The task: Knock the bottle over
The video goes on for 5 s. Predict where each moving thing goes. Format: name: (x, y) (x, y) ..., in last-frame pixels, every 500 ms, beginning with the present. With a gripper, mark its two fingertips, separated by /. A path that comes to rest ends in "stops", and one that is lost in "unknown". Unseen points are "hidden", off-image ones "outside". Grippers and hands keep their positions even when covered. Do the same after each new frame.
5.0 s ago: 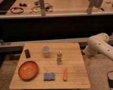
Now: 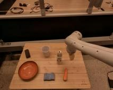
small bottle with white label: (59, 57) (58, 58) (57, 59) (56, 59) (55, 60) (54, 61) (52, 61) (51, 62) (50, 62) (49, 63) (49, 63)
robot's right gripper: (71, 59)/(67, 50) (70, 58)/(66, 49) (67, 56)/(64, 49) (64, 54)/(61, 49) (59, 52)/(58, 50) (58, 52)/(56, 50) (57, 51)/(56, 49) (56, 52)/(54, 49) (54, 51)/(53, 49) (53, 50)/(51, 48) (51, 50)/(50, 48)

